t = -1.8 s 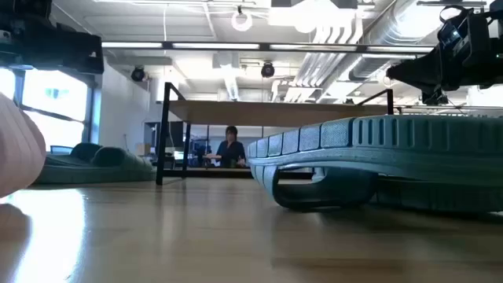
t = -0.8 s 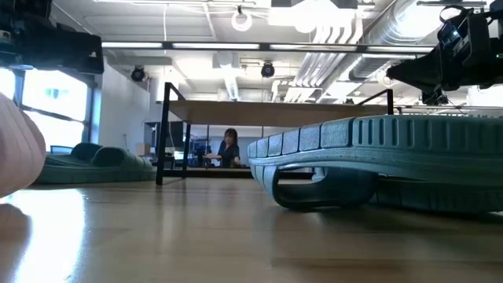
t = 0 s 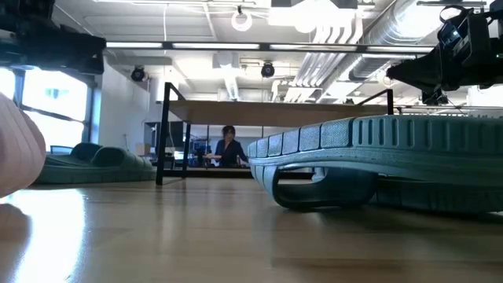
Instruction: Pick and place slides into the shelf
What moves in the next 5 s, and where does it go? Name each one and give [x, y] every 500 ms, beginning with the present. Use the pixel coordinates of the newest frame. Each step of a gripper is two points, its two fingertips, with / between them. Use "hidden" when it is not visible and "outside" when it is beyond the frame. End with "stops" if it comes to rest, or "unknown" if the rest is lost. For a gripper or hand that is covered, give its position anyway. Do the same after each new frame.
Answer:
robot's left gripper: [100, 37]/[100, 37] outside outside outside outside [230, 25]/[230, 25] [278, 95]/[278, 95] [321, 79]/[286, 114] [318, 111]/[277, 158] [335, 141]/[298, 194] [353, 112]/[332, 164]

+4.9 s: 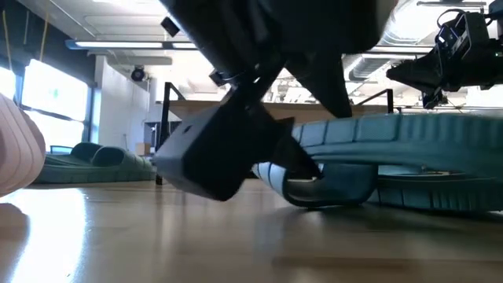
teal slide sandal: [382, 156] [384, 133] [374, 104] [320, 54] [266, 5] [253, 11] [236, 25] [237, 26] [239, 27] [240, 29] [246, 27]
robot's left gripper: [349, 114]/[324, 169] [347, 133]/[344, 150] [337, 64]/[334, 76] outside outside outside outside outside outside outside outside
robot's right gripper: [386, 75]/[386, 75] [386, 75]/[386, 75] [387, 69]/[387, 69] [398, 11]/[398, 11] outside outside outside outside outside outside outside

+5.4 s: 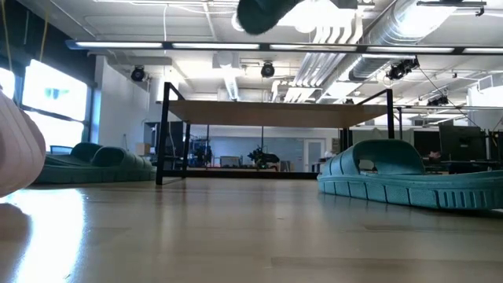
teal slide sandal: [266, 13] [367, 23] [449, 38] [455, 77] [461, 116] [466, 132] [468, 133] [469, 136] [471, 141] stops
teal slide sandal: [409, 178] [409, 178] [407, 178] [401, 178] [395, 177] [392, 177] stops
robot's left gripper: outside outside outside outside [339, 8]/[325, 3] [367, 50]/[359, 54] [369, 72]/[366, 86] [366, 111]/[361, 133] [365, 113]/[361, 135] stops
robot's right gripper: outside outside outside outside outside [501, 64]/outside outside outside outside outside outside

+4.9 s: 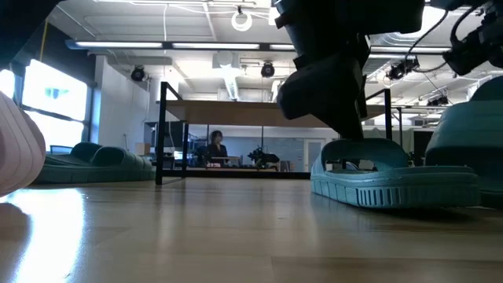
teal slide sandal: [472, 145] [469, 144] [473, 142] [473, 155] [473, 168] [473, 171] stops
teal slide sandal: [391, 177] [391, 177] [391, 177] [389, 177] [388, 176] [387, 176] [376, 176] [347, 175] [291, 169] [293, 168] [301, 167]
robot's left gripper: [361, 112]/[357, 135] [361, 111]/[357, 135] [358, 113]/[352, 137] [355, 114]/[349, 138] [354, 115]/[347, 139] [351, 119]/[347, 141] [341, 132]/[337, 157] [336, 145]/[336, 147] [272, 142]/[272, 143] [278, 143]/[278, 143] [286, 143]/[286, 143]
robot's right gripper: outside outside outside [494, 100]/[495, 110] outside [475, 69]/[482, 77] [451, 57]/[456, 66] [449, 58]/[454, 66] [444, 59]/[449, 66] stops

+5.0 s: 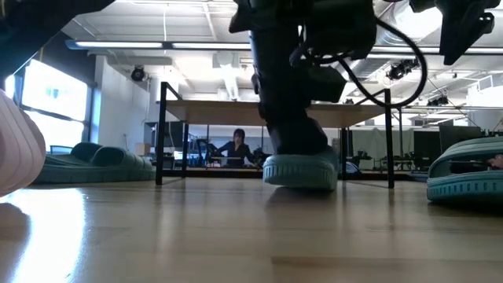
robot's left gripper: [286, 143]/[286, 143] [282, 142]/[283, 144] [278, 136]/[282, 150] [274, 92]/[273, 116] [301, 43]/[268, 40] [292, 153]/[288, 153] [297, 167]/[297, 167] [306, 169]/[306, 169] [250, 175]/[250, 175] [235, 195]/[235, 195] [239, 196]/[239, 196]
robot's right gripper: [443, 56]/[447, 65] [444, 56]/[447, 65] [443, 56]/[447, 65] [442, 57]/[445, 65] [447, 56]/[448, 65] [446, 51]/[448, 60] [458, 43]/[457, 55] [446, 43]/[444, 50] [407, 116]/[407, 116] [354, 154]/[354, 154] [338, 178]/[338, 178]

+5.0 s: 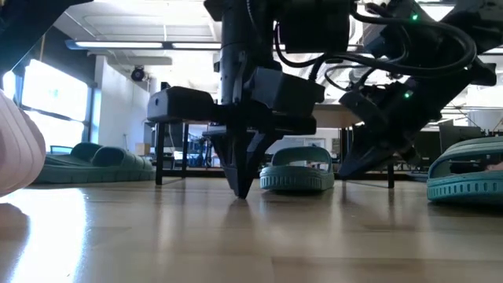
teal slide sandal: [297, 170] [297, 170] [297, 170] [293, 170] [281, 170] [273, 170] stops
robot's left gripper: [239, 196]/[239, 196] [235, 157]/[235, 157] [239, 74]/[239, 74] outside outside outside outside outside [285, 4]/[285, 4] [287, 3]/[287, 3] [275, 11]/[275, 11]
robot's right gripper: [338, 178]/[338, 178] [337, 180]/[337, 180] [337, 181]/[337, 181] [328, 188]/[328, 188] [302, 187]/[302, 187] [301, 189]/[301, 189] [348, 151]/[348, 151] [476, 93]/[476, 94] outside [501, 139]/outside [486, 142]/[488, 146]

